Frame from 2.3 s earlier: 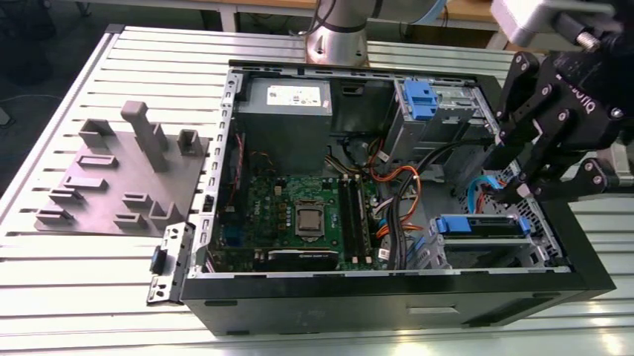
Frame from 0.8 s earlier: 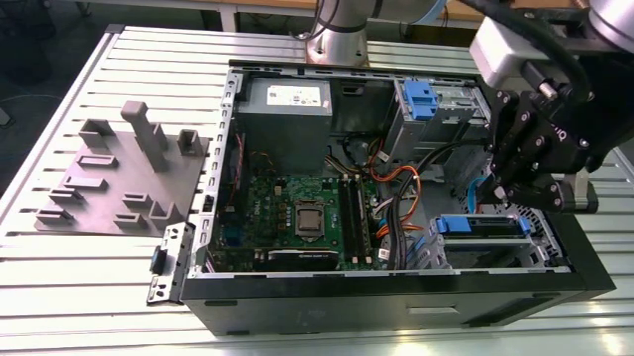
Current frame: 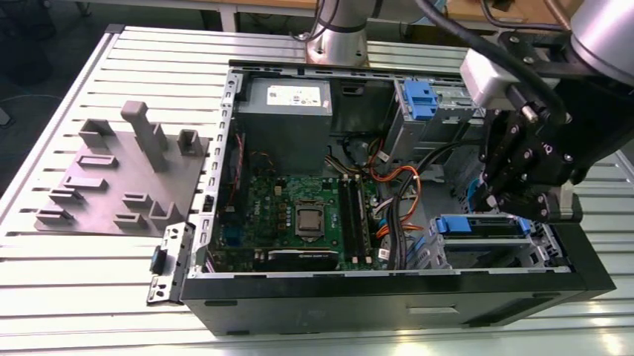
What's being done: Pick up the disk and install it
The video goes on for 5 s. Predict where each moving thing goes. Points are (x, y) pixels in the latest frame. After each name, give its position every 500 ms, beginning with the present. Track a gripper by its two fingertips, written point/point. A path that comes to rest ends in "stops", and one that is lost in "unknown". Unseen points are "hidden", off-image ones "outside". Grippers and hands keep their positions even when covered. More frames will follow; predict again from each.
gripper: (480, 205)/(480, 205) (476, 209)/(476, 210) (474, 212)/(474, 212) (473, 212)/(473, 213) (471, 215)/(471, 216) (470, 216)/(471, 216) (470, 216)/(470, 216) (471, 216)/(471, 216) (475, 216)/(476, 216) stops

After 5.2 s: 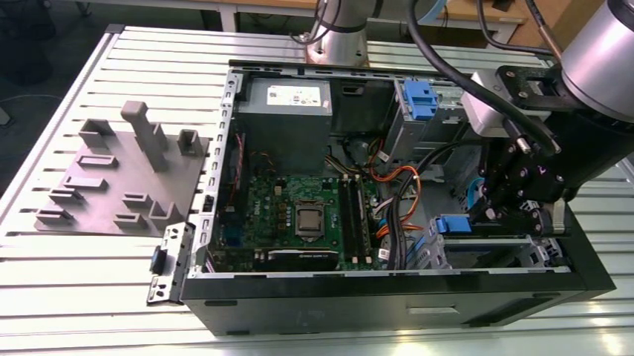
gripper: (480, 216)/(481, 216) (484, 216)/(484, 216) (494, 216)/(495, 216) (502, 215)/(503, 216) (509, 209)/(509, 210) (515, 206)/(515, 207) (524, 204)/(524, 205) (529, 200)/(529, 201) (528, 192)/(528, 192) (524, 185)/(524, 185) (522, 183)/(522, 183)

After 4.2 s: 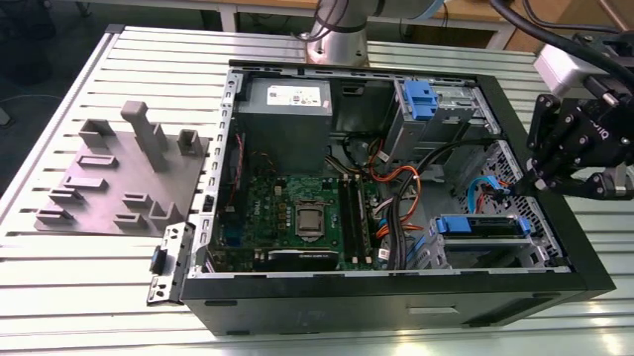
gripper: (526, 189)/(526, 189) (523, 183)/(523, 184) (520, 182)/(520, 182) (516, 180)/(516, 180) (517, 181)/(517, 182) (517, 182)/(518, 182) (515, 177)/(519, 187) (514, 176)/(520, 188) (514, 176)/(521, 191) stops

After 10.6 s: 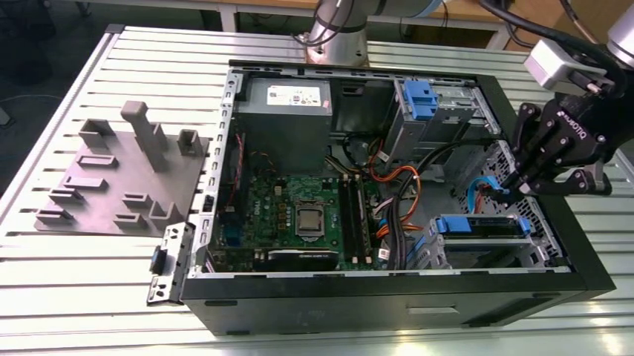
gripper: (509, 192)/(511, 196) (509, 195)/(511, 199) (510, 199)/(513, 203) (510, 201)/(513, 206) (511, 205)/(513, 209) (509, 206)/(511, 210) (509, 208)/(512, 212) (506, 209)/(508, 213) stops

